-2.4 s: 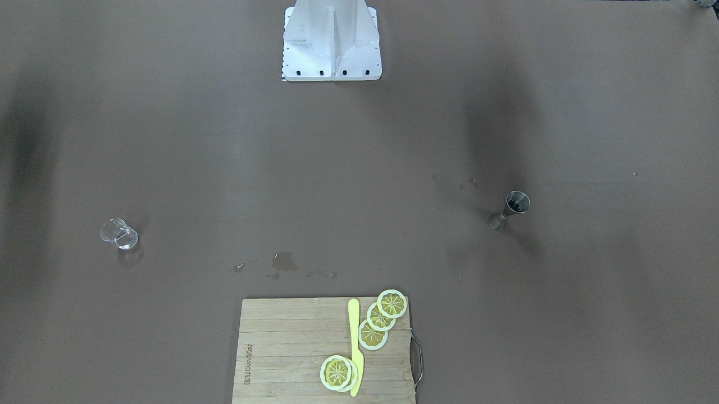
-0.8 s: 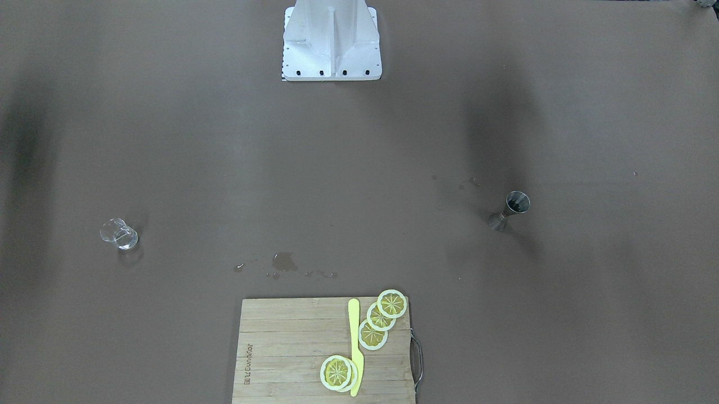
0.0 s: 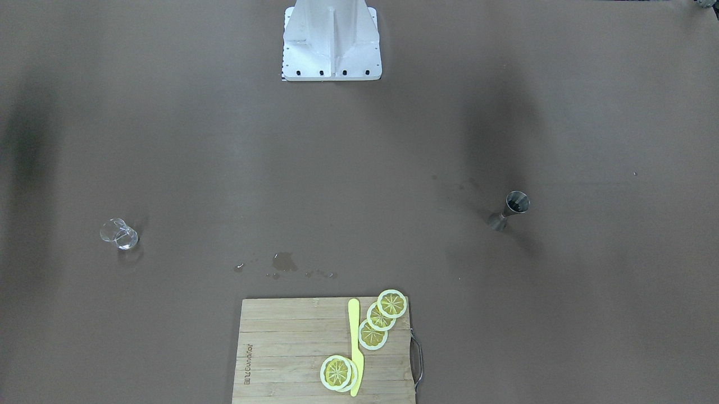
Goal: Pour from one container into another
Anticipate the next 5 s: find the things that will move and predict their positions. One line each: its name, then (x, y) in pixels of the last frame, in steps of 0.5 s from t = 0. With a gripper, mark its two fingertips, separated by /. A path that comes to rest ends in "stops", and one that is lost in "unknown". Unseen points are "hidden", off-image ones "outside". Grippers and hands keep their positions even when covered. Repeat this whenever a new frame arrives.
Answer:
robot's left gripper: outside outside outside outside/(689, 147) (681, 159)/(635, 157) (639, 167)/(593, 165) (606, 165)/(561, 165) (589, 158)/(545, 159) (573, 146)/(529, 147) (549, 143)/(507, 143) (529, 151)/(488, 152)
robot's right gripper: outside outside outside outside outside outside outside outside (17, 204)/outside (56, 204)/(23, 245) (88, 202)/(56, 240)

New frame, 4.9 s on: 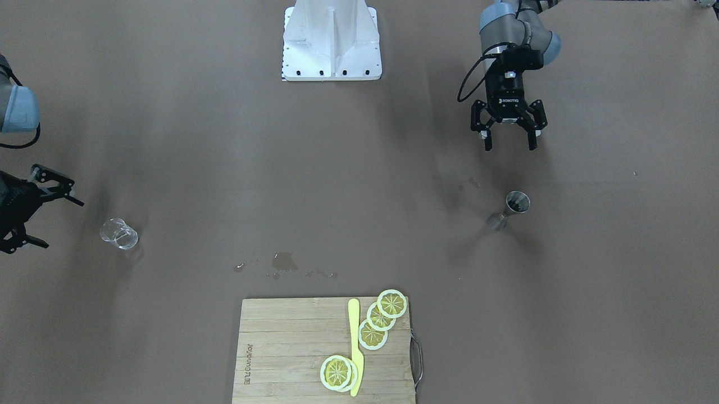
robot's left gripper: (533, 149)/(491, 150) (521, 158)/(481, 158) (516, 164)/(477, 163) (518, 169)/(480, 169) (519, 173)/(481, 173) (519, 182)/(480, 183) (519, 192)/(480, 193) (522, 203)/(483, 205) (527, 215)/(488, 218) (525, 218)/(489, 220) (522, 219)/(488, 221)
robot's right gripper: (80, 204)/(47, 242) (108, 199)/(77, 235) (112, 196)/(83, 231) (113, 205)/(85, 240) (118, 219)/(89, 255) (121, 221)/(93, 257) (122, 218)/(94, 254) (128, 216)/(101, 252) (134, 217)/(110, 250) (134, 221)/(117, 246) (135, 221)/(122, 241)

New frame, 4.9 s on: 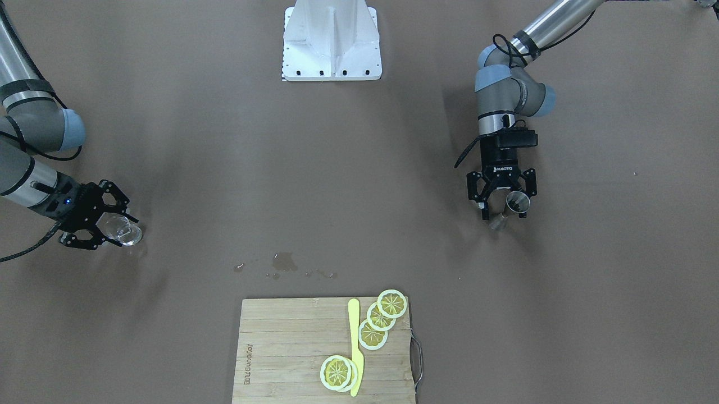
small clear glass beaker: (124, 230) (121, 227) (119, 225) (124, 225) (130, 229) (137, 232) (135, 234) (130, 236) (131, 234) (154, 224) (165, 206)
steel jigger: (511, 210) (511, 210) (511, 210) (511, 210) (509, 210) (507, 210) (486, 210) (456, 209) (424, 211) (383, 221) (347, 228)
robot's left gripper: (522, 219)/(488, 221) (520, 220)/(489, 222) (518, 220)/(490, 221) (517, 220)/(492, 221) (511, 222)/(498, 223) (508, 222)/(499, 222) (494, 222)/(485, 222) (466, 223)/(457, 223) (426, 225)/(416, 225) (387, 236)/(377, 235) (352, 244)/(341, 244)
robot's right gripper: (135, 222)/(121, 242) (135, 220)/(121, 241) (132, 217)/(117, 238) (140, 217)/(124, 239) (160, 219)/(146, 243) (154, 224)/(139, 248) (154, 226)/(139, 250) (150, 228)/(134, 251) (146, 228)/(129, 252) (167, 218)/(151, 242) (185, 194)/(169, 219)

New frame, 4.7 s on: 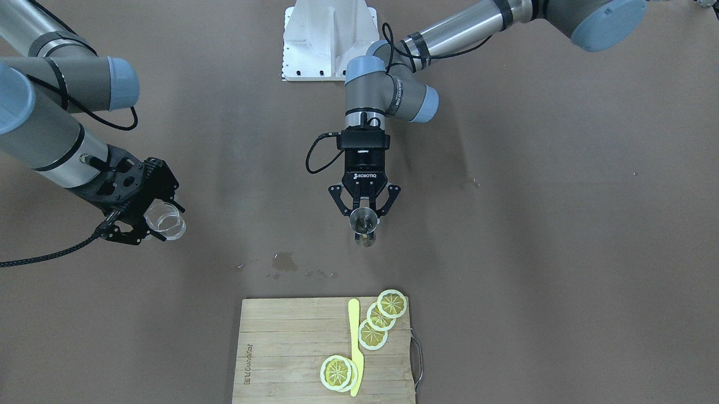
small clear glass beaker: (164, 219) (165, 196) (167, 173) (167, 171) (166, 189) (184, 207) (205, 220) (219, 216) (234, 212) (247, 209) (245, 211)
steel jigger: (364, 226) (333, 230) (303, 235) (287, 238) stops
robot's left gripper: (370, 241)/(360, 241) (339, 247)/(328, 248) (308, 252)/(298, 253) (299, 254)/(288, 254) stops
robot's right gripper: (180, 210)/(164, 235) (184, 177)/(168, 202) (188, 155)/(173, 181) (172, 158)/(158, 185) (175, 178)/(161, 205) (197, 204)/(183, 234) (209, 214)/(197, 246) (225, 208)/(214, 239) (236, 201)/(228, 232) stops

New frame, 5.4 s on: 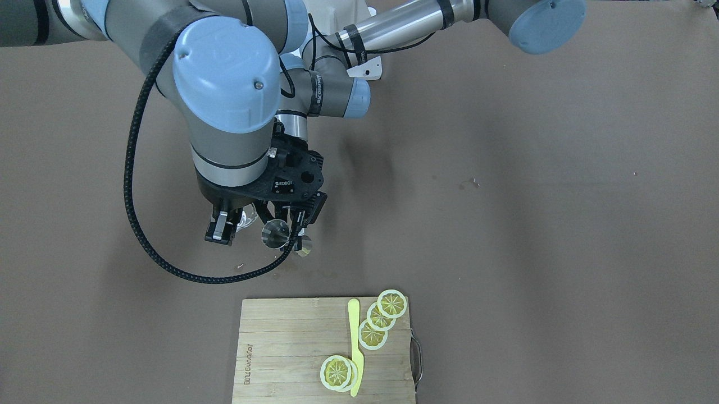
small clear glass beaker: (243, 213) (241, 216) (240, 219) (238, 221) (235, 222) (232, 220) stops

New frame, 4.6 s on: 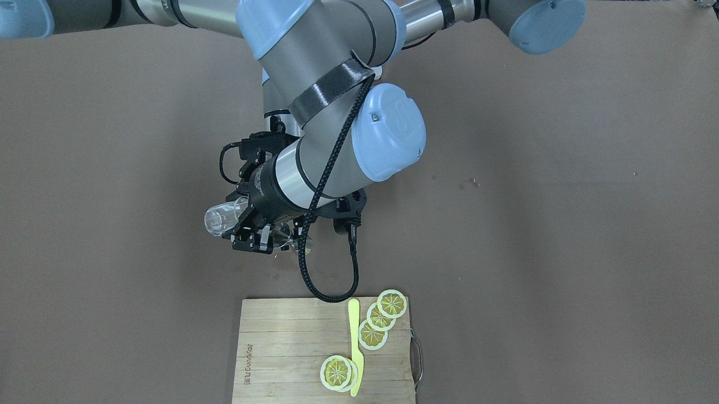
small clear glass beaker: (229, 217) (229, 217) (228, 218) (224, 223) (217, 230) (209, 238) (174, 242) (129, 244) (84, 246) (57, 235) (41, 234)
steel jigger: (286, 238) (286, 238) (286, 238) (286, 238) (285, 237) (283, 237) (284, 235) (285, 233) (285, 230) (319, 226) (351, 215)
robot's left gripper: (298, 252)/(287, 252) (297, 252)/(287, 252) (298, 252)/(287, 252) (298, 252)/(287, 253) (296, 252)/(286, 253) (294, 251)/(283, 252) (294, 251)/(283, 252) (293, 251)/(282, 251) (296, 246)/(285, 247) (329, 243)/(318, 243) (359, 231)/(348, 230)
robot's right gripper: (231, 202)/(229, 234) (228, 203)/(227, 235) (229, 204)/(227, 236) (233, 203)/(231, 235) (237, 203)/(236, 235) (219, 219)/(216, 251) (184, 238)/(177, 272) (138, 246)/(127, 279) (98, 234)/(86, 264) (74, 223)/(62, 252) (54, 220)/(40, 248)

